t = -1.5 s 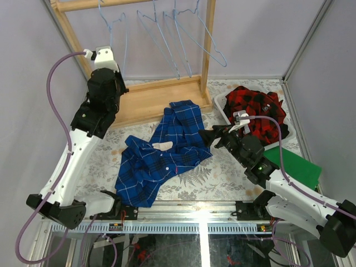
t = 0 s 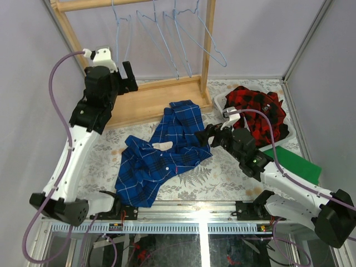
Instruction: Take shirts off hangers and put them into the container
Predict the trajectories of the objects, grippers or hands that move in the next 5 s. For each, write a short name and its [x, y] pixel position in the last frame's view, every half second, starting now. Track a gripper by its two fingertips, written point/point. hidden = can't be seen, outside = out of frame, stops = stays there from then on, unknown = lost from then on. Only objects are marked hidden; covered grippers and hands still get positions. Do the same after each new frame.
blue plaid shirt: [162, 155] [162, 155] [162, 155] [163, 154] [164, 152] [176, 145] [178, 145] [178, 144] [186, 145] [204, 137] [233, 120]
robot's left gripper: [107, 79]/[130, 75] [108, 112]/[129, 108] [111, 134]/[131, 128] [111, 136]/[130, 131] stops
robot's right gripper: [195, 132]/[209, 128] [186, 138]/[200, 132] [164, 151]/[177, 141] [159, 159]/[171, 148] [171, 155]/[171, 154] [207, 126]/[208, 126] [182, 138]/[199, 135] [185, 140]/[200, 136] [202, 142]/[204, 141] [219, 129]/[222, 128] [245, 114]/[249, 114]

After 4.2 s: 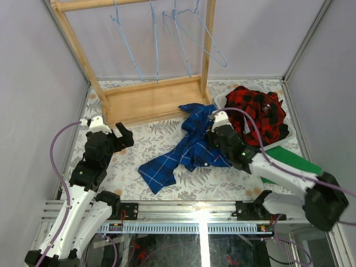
blue plaid shirt: [191, 145] [217, 129] [237, 116] [244, 108] [240, 114] [237, 118] [240, 117] [244, 115] stops
robot's right gripper: [207, 135]/[210, 134] [230, 126]/[233, 126] [255, 101]/[259, 101] [273, 85]/[277, 86] [249, 116]/[252, 116] [245, 104]/[263, 104] [226, 111]/[243, 111] [204, 144]/[222, 142] [201, 147]/[219, 146] [203, 141]/[213, 140] [211, 140]/[211, 140]

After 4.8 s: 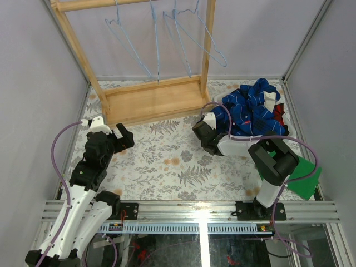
blue plaid shirt: [247, 113] [245, 115] [248, 113] [249, 112] [248, 112] [248, 112] [249, 113] [252, 111] [254, 109] [252, 110] [250, 110]
robot's right gripper: [208, 140]/[210, 140] [211, 130]/[212, 130] [198, 144]/[210, 141] [193, 146]/[206, 141] [198, 141]/[213, 136] [199, 141]/[213, 138] [209, 139]/[209, 139] [239, 109]/[239, 109] [260, 111]/[260, 111] [252, 113]/[264, 116] [252, 107]/[270, 111]

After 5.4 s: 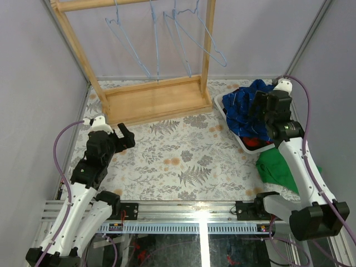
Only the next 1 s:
robot's left gripper: [113, 138]/[132, 133] [105, 139]/[123, 130] [90, 126]/[109, 115]
robot's right gripper: [254, 107]/[272, 111] [241, 122]/[261, 122] [244, 127]/[264, 122]

